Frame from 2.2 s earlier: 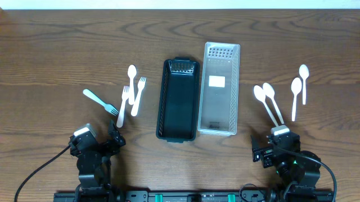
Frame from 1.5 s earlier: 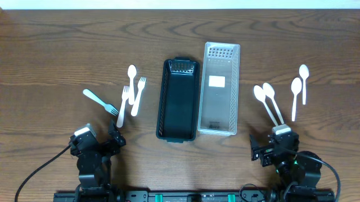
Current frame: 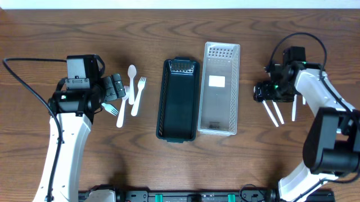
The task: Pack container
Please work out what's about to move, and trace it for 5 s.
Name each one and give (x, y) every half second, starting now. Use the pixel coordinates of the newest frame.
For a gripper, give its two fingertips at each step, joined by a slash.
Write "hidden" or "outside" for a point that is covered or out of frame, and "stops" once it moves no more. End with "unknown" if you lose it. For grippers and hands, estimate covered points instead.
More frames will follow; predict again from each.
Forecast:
white plastic spoon: (265, 105) (265, 106) (264, 102) (247, 85) (216, 80) (210, 93) stops
white plastic spoon: (273, 103) (273, 103) (274, 103) (274, 103) (274, 103) (274, 103) (274, 103) (273, 103) (271, 100) (251, 89) (212, 86)
robot's right gripper: (255, 98)/(274, 98) (258, 103)/(266, 102) (265, 107)/(265, 107) (250, 64)/(250, 64) (209, 82)/(209, 82) (239, 64)/(251, 67) (274, 98)/(289, 101) (270, 103)/(281, 104) (273, 106)/(273, 106) (256, 67)/(256, 67) (208, 88)/(217, 88)

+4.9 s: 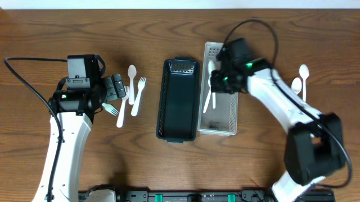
white plastic spoon: (213, 84) (211, 94) stops
white plastic spoon: (295, 99) (295, 99) (296, 99) (297, 99) (293, 90) (282, 67) (253, 71) (224, 75) (220, 75) stops
white plastic spoon: (304, 84) (304, 84) (305, 84) (306, 84) (308, 84) (312, 84) (312, 84) (312, 84) (312, 84) (302, 84) (292, 83)
robot's right gripper: (213, 86)/(214, 86) (272, 64)/(284, 68) (295, 97)/(306, 102) (293, 100)/(301, 104) (295, 102)/(296, 102) (276, 69)/(276, 69) (214, 79)/(225, 79) (294, 41)/(310, 44) (305, 78)/(321, 80) (307, 85)/(321, 86) (311, 88)/(312, 88)

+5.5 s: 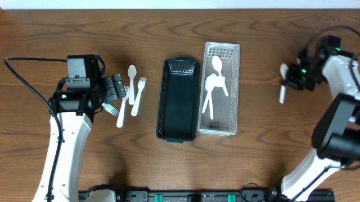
white plastic spoon: (283, 83) (259, 88) (235, 92) (211, 97) stops
pale blue plastic fork: (101, 102) (101, 102) (101, 102) (101, 102) (101, 102) (101, 102) (102, 101) (117, 83) (167, 73) (186, 94) (183, 99)
robot's left gripper: (93, 86)/(122, 80) (94, 90)/(123, 85) (94, 86)/(123, 80) (94, 97)/(112, 86) (105, 107)/(114, 93) (110, 113)/(116, 103) (110, 110)/(114, 105) (120, 85)/(125, 83) (180, 91)/(185, 92) (166, 82)/(183, 86) (114, 90)/(131, 89)
robot's right gripper: (281, 82)/(281, 82) (230, 67)/(231, 67) (230, 60)/(242, 61) (304, 69)/(319, 79) (306, 70)/(320, 80) (306, 71)/(319, 80) stops

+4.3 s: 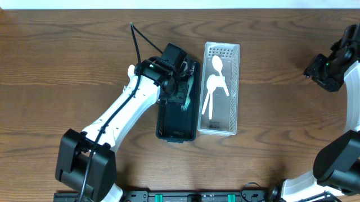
pale blue plastic fork: (188, 91) (183, 98) (183, 99) (183, 99) (183, 99) (183, 99) (182, 99) stops
white plastic fork: (123, 107) (123, 107) (123, 107) (123, 107) (121, 107) (155, 81) (178, 90) (182, 96) (181, 99) stops
robot's left gripper: (175, 92)/(189, 96) (123, 77)/(142, 76) (117, 98)/(131, 99) (121, 105)/(131, 106) (124, 109)/(125, 109) (152, 79)/(153, 79) (186, 88)/(191, 90) (144, 71)/(161, 73) (121, 72)/(136, 72) (125, 80)/(138, 82) (129, 80)/(137, 80)

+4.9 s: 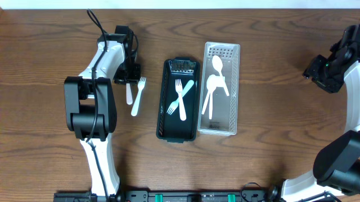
white plastic spoon: (128, 84) (129, 84) (128, 85) (157, 75) (178, 83) (180, 109) stops
white plastic fork: (138, 97) (138, 97) (138, 97) (138, 97) (138, 97) (138, 97) (138, 97) (138, 97) (135, 101) (146, 105) (167, 108)
robot's left gripper: (129, 80)/(136, 80) (130, 80)/(137, 80) (133, 84)/(134, 84) (157, 62)/(159, 63) (182, 84)/(191, 86) (140, 68)/(158, 70) (134, 78)/(146, 81) (137, 82)/(148, 85) (140, 84)/(145, 85) (153, 70)/(158, 71) (187, 72)/(192, 74)

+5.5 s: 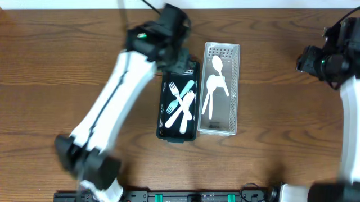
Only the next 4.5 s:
robot's left gripper: (176, 58)/(189, 62) (100, 78)/(119, 82) (35, 118)/(87, 121) (34, 122)/(86, 124) (33, 122)/(85, 124) (33, 122)/(85, 124) (33, 122)/(85, 124) (33, 122)/(85, 124) (33, 122)/(85, 124) (31, 116)/(84, 116)
robot's right gripper: (298, 59)/(316, 66) (294, 83)/(319, 80) (296, 122)/(341, 114) (289, 135)/(332, 128) (291, 133)/(334, 126) (269, 126)/(302, 123) (257, 133)/(285, 131) (254, 135)/(280, 133) stops

